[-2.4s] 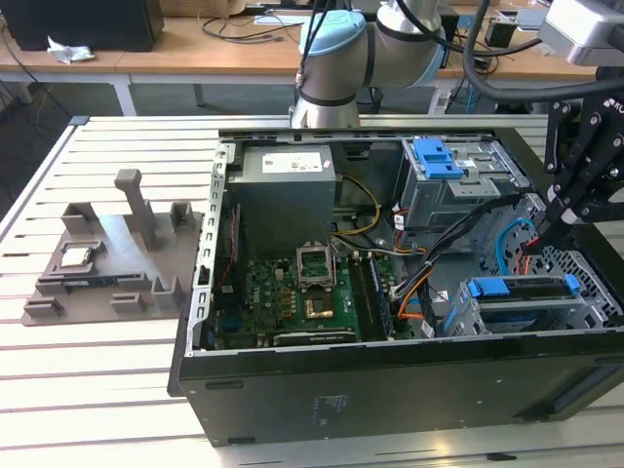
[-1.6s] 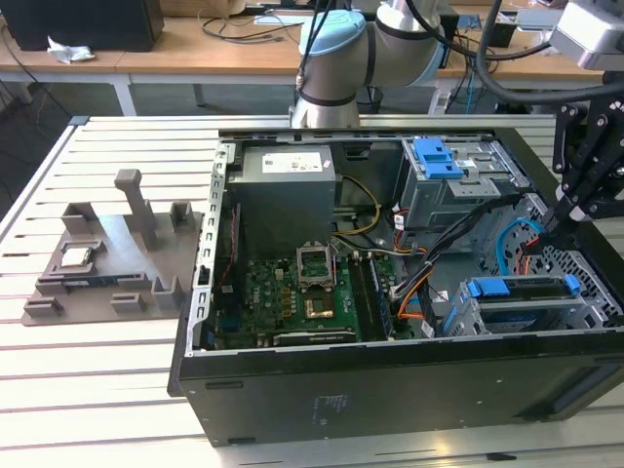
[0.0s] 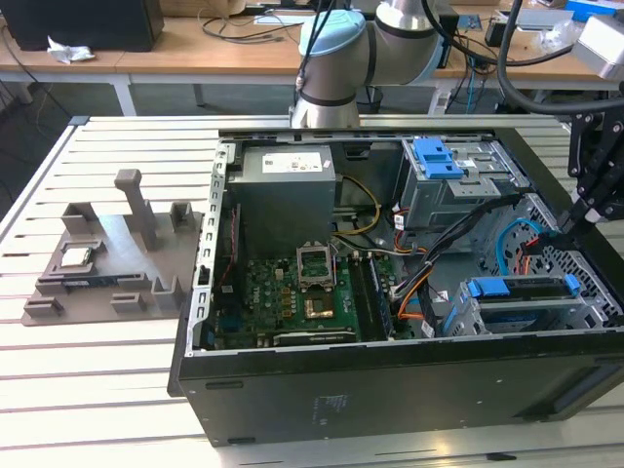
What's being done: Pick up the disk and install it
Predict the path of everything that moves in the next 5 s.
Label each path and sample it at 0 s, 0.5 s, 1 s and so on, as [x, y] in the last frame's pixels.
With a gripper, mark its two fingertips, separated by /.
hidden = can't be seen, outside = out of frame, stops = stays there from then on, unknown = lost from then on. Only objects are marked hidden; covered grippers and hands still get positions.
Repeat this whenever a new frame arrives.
black two-finger gripper: [558, 240]/[562, 246] [555, 225]/[569, 246] [553, 220]/[570, 247] [552, 220]/[568, 249] [548, 224]/[564, 250] [546, 228]/[560, 251] [548, 233]/[558, 251] [550, 238]/[557, 251] [553, 243]/[557, 252] [544, 262]/[548, 269] [539, 271]/[543, 278]

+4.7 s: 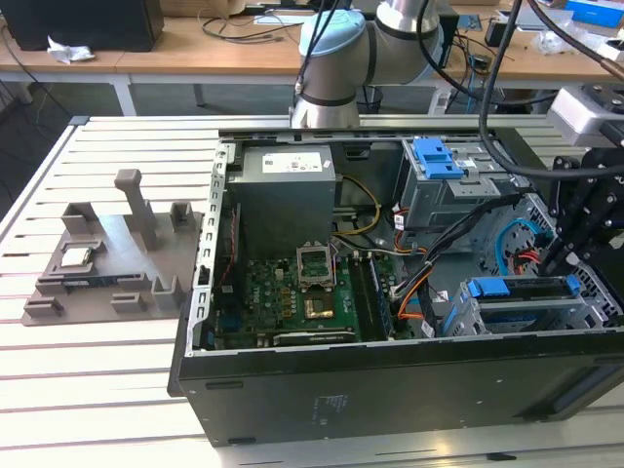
black two-finger gripper: [540, 269]/[544, 276] [538, 273]/[542, 280] [537, 276]/[540, 282] [535, 278]/[539, 284] [535, 275]/[540, 285] [537, 267]/[545, 283] [544, 253]/[555, 269] [554, 238]/[565, 255] [561, 229]/[572, 246] [563, 228]/[574, 243] [557, 225]/[571, 245]

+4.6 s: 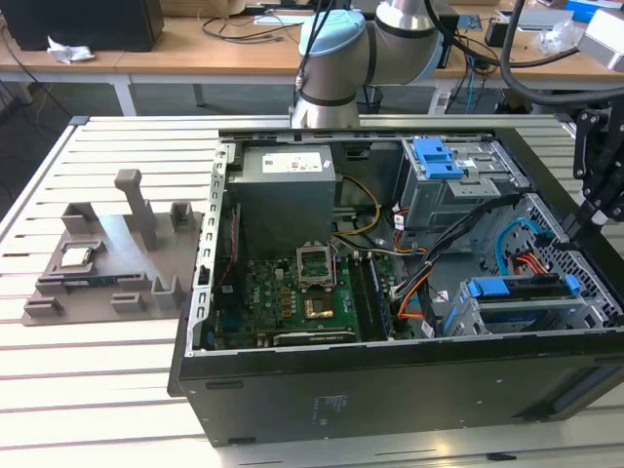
blue SATA data cable: [515, 239] [515, 239] [515, 239] [515, 239] [515, 239] [515, 239] [515, 240] [515, 243] [515, 248] stops
black two-finger gripper: [564, 227]/[574, 243] [555, 224]/[570, 246] [548, 222]/[565, 249] [541, 226]/[558, 253] [535, 229]/[550, 256] [534, 232]/[548, 256] [536, 242]/[542, 255] [536, 250]/[540, 258] [535, 256]/[539, 264] [533, 263]/[537, 271] [530, 270]/[534, 278]

